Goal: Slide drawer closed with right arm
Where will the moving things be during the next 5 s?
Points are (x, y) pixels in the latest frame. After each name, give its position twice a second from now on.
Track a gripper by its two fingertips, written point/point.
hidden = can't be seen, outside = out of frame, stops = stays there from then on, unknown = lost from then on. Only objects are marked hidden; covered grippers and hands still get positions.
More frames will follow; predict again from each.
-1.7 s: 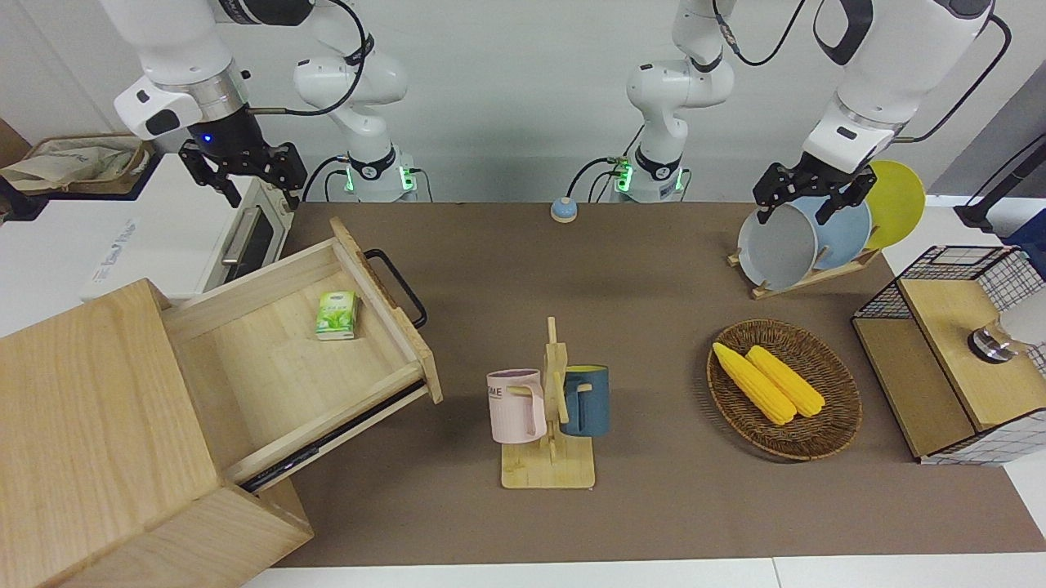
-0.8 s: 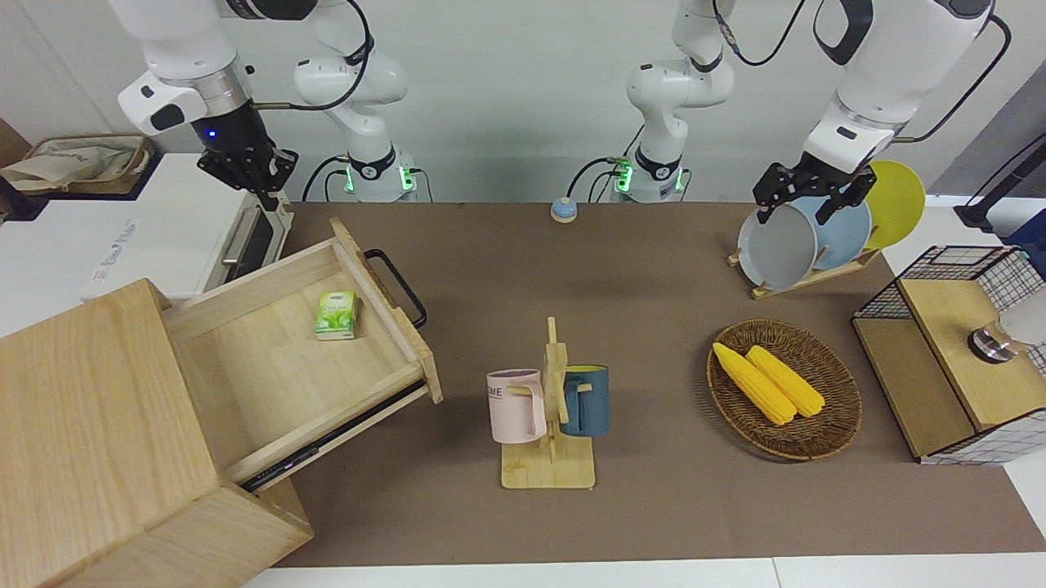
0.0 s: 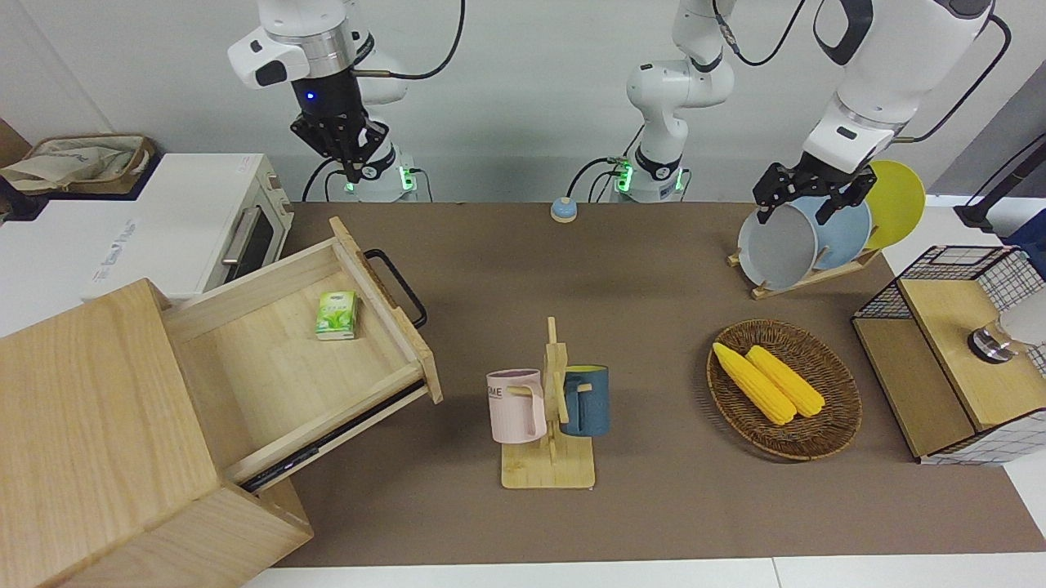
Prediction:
wooden drawer with black handle: (296, 354) (296, 354) (296, 354) (296, 354) (296, 355) (294, 356) (277, 365) (247, 380) (218, 395) (188, 412) (157, 428)
small green box: (337, 315) (337, 315) (337, 315) (337, 315) (336, 315) (334, 316) (317, 324) (286, 338) (257, 352) (237, 363) hidden
robot's right gripper: (355, 178)/(356, 178) (426, 177)/(427, 177) (455, 210)/(456, 210) (443, 254)/(443, 254) (439, 282)/(440, 283) (428, 299)/(428, 299) (406, 313)/(407, 314) (379, 327)/(379, 327) (352, 337)/(352, 338) (320, 345)/(320, 345) (288, 353)/(288, 353)

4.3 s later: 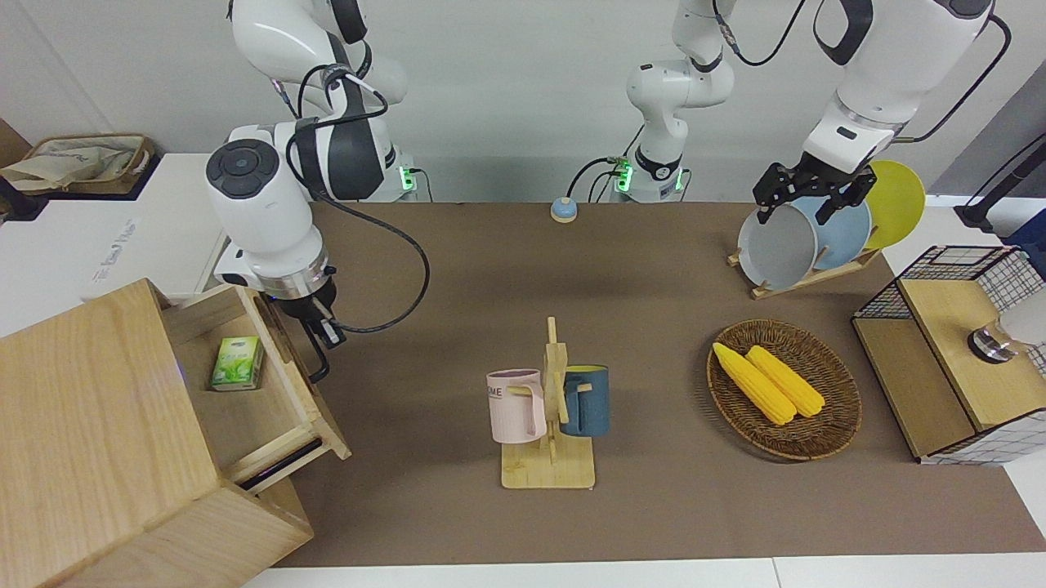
wooden drawer with black handle: (198, 407) (167, 423) (136, 439) (130, 442) stops
robot's right gripper: (331, 343)/(331, 343) (300, 350)/(300, 351) (271, 359)/(271, 359) (262, 362)/(263, 363) (263, 363)/(263, 363) (296, 357)/(297, 357) (356, 300)/(357, 300) (349, 238)/(349, 238) (288, 214)/(289, 214) (277, 219)/(287, 220) (254, 212)/(305, 215)

